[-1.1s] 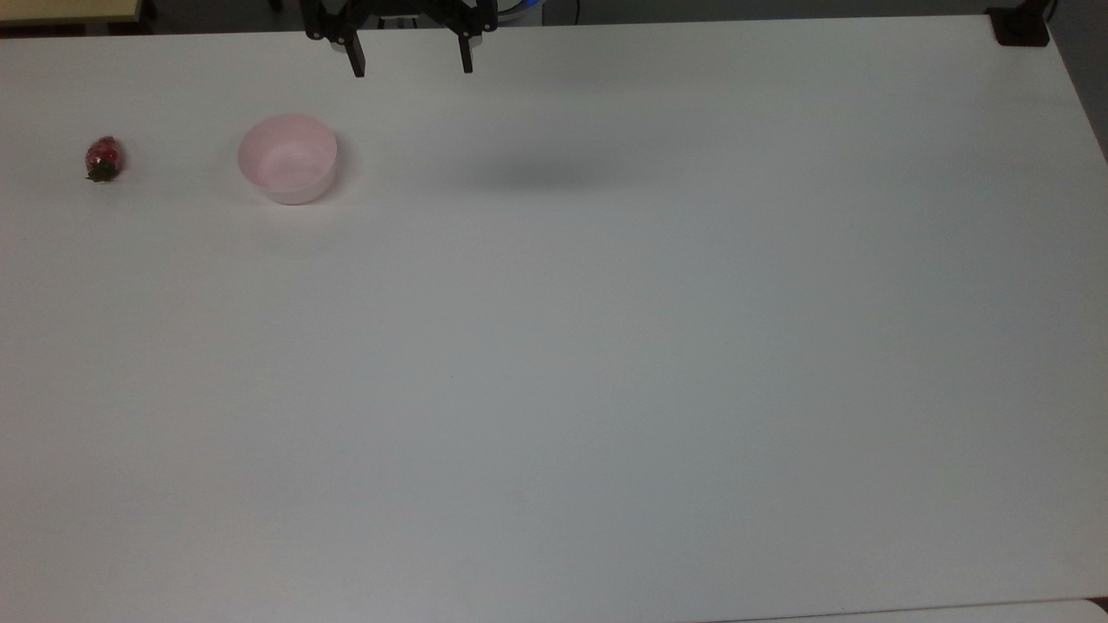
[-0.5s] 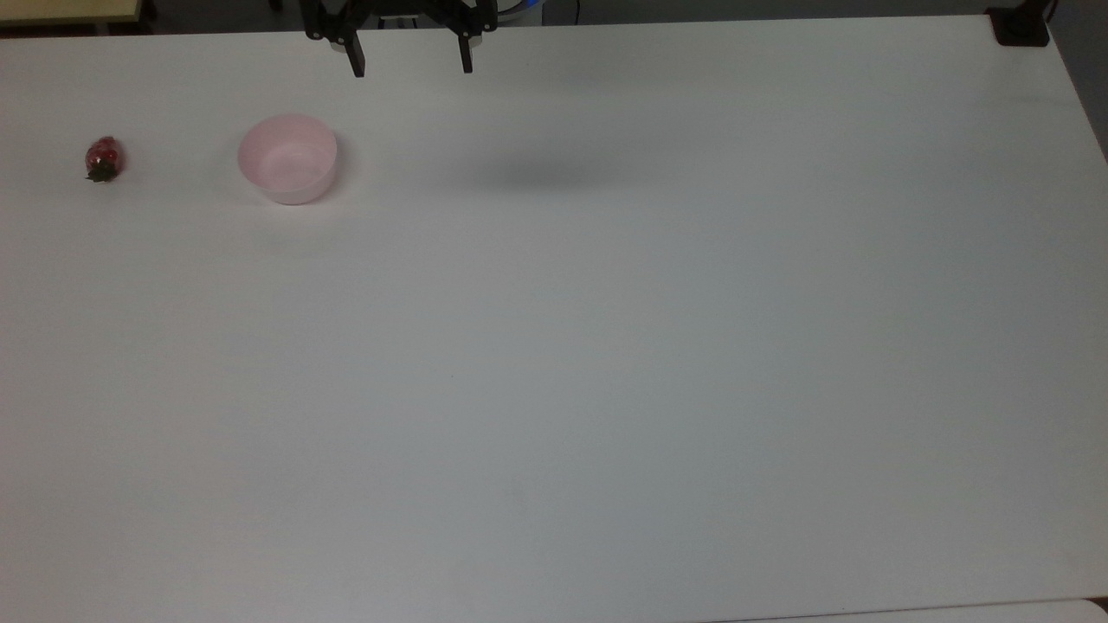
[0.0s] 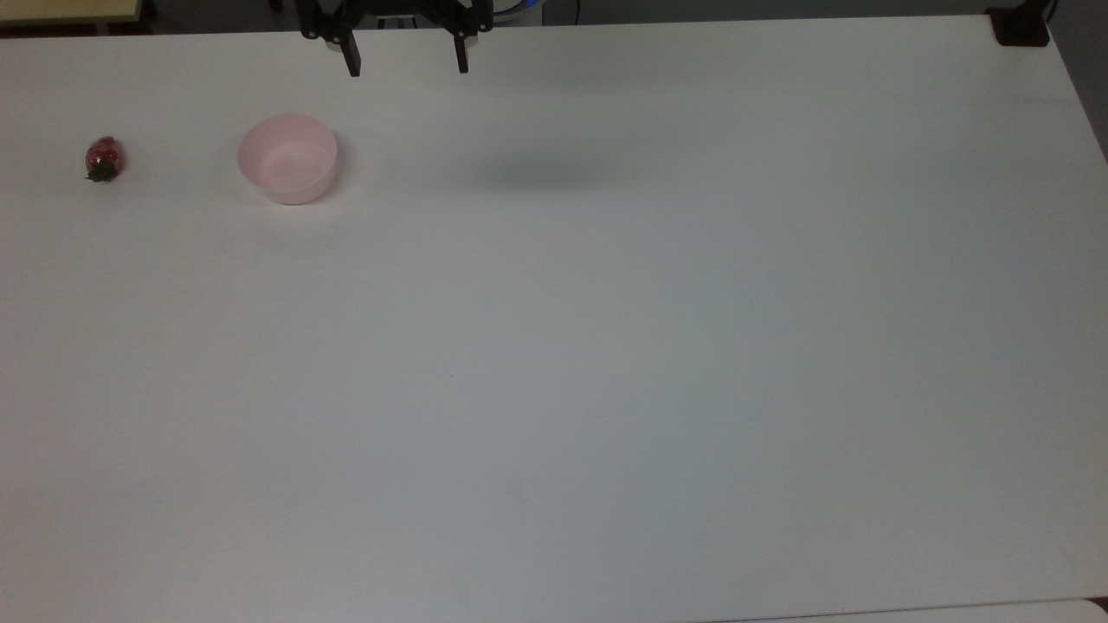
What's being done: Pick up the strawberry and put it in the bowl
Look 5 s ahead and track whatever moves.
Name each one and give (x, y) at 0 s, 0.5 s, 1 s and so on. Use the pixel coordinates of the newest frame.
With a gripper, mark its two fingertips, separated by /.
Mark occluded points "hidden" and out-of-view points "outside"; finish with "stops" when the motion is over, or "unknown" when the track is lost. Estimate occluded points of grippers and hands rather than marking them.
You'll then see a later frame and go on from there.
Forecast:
red strawberry: (104, 159) (104, 159) (104, 159) (104, 159) (105, 161) (104, 166) (129, 170) (211, 161) (281, 172) (284, 162) (284, 159)
gripper: (366, 82)/(463, 70) (227, 83)/(320, 69) (146, 132)/(226, 135) (117, 157)/(179, 164) (134, 189)/(191, 196) (147, 212)/(174, 217) (159, 210)/(186, 213) (231, 183)/(259, 184) (311, 201)/(339, 202) (305, 189)/(353, 191) (283, 127)/(359, 136)

